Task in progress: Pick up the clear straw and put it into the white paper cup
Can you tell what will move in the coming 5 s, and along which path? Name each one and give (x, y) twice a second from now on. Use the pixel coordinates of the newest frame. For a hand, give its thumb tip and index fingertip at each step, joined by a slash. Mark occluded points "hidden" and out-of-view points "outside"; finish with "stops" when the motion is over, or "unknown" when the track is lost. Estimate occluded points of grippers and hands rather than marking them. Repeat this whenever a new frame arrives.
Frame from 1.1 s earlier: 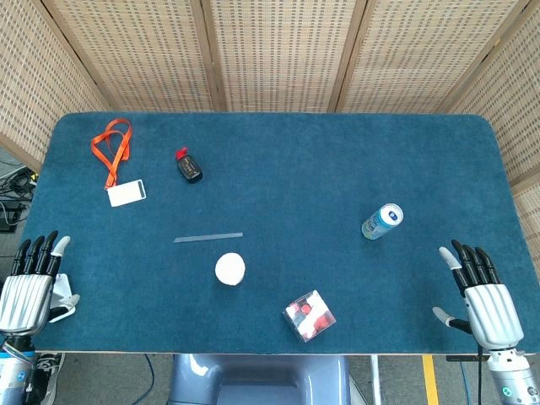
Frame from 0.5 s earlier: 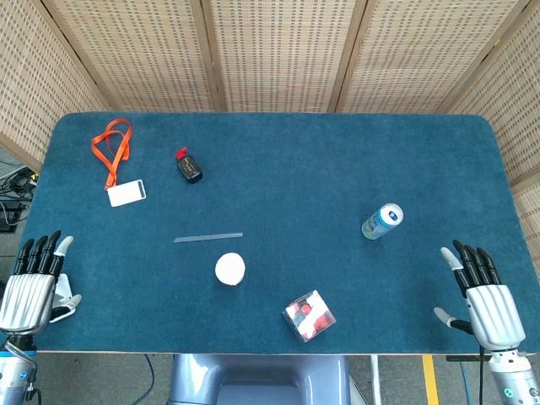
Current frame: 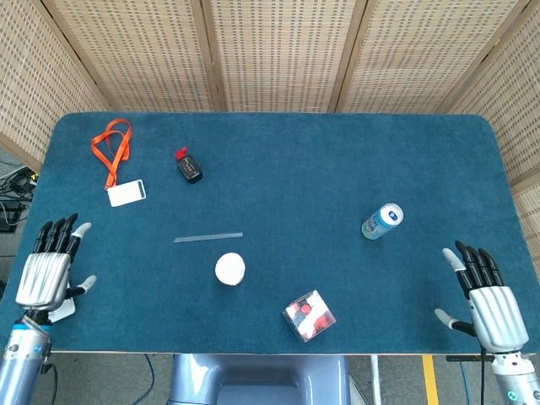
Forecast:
clear straw: (208, 238) (208, 238) (208, 238) (208, 238) (208, 238) (208, 238) (208, 238) (207, 238) (203, 237) (205, 228) (234, 242)
left robot hand: (94, 277)/(90, 224) (134, 247)/(137, 225) (163, 237)/(166, 225) (178, 237)/(180, 228) (188, 239)/(189, 232) (193, 240)/(194, 233) (195, 240)/(196, 234) (195, 241)/(196, 235) (189, 239)/(191, 233) (193, 232)/(195, 226) (226, 247)/(230, 241)
right robot hand: (436, 310)/(444, 249) (437, 309)/(446, 248) (438, 309)/(447, 247) (441, 307)/(453, 245) (443, 305)/(457, 243) stops

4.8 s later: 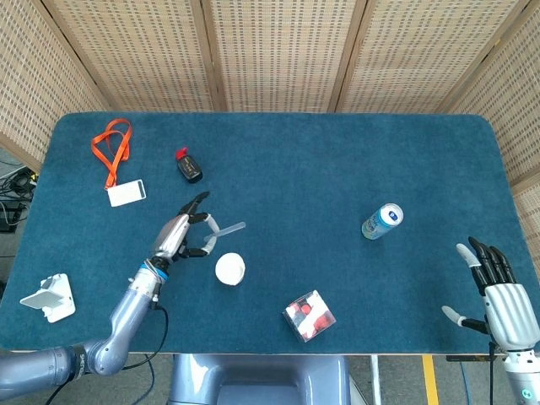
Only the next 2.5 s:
clear straw: (223, 232) (250, 257) (238, 259) (241, 258) stops
left robot hand: (214, 238)/(218, 232) (245, 261)/(249, 254) (234, 263)/(238, 256) (233, 272)/(238, 242) (220, 269)/(223, 228) (150, 265)/(144, 216)

